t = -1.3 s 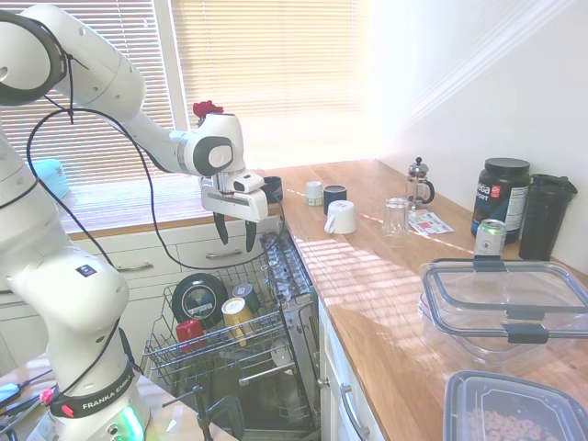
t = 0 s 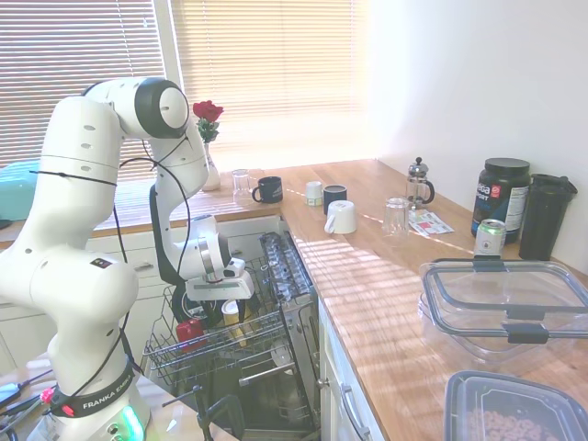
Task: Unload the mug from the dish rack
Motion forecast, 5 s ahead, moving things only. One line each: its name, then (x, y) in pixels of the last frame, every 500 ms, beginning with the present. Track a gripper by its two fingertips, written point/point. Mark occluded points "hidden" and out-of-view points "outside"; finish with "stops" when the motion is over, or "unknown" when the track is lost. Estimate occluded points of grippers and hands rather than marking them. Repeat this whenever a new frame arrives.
yellow mug: (238, 319) (238, 319) (240, 320) (239, 321) (240, 320) (240, 316) (234, 294) (234, 265) (263, 217) (302, 217) (316, 226)
gripper: (242, 322)/(217, 323) (256, 330)/(233, 332) (259, 334)/(235, 336) (253, 334)/(236, 336) (244, 332)/(237, 333) (239, 331)/(237, 331) (230, 304)/(229, 304) (230, 276)/(228, 277) (258, 230)/(256, 230) (300, 230)/(299, 230) (325, 247)/(324, 247)

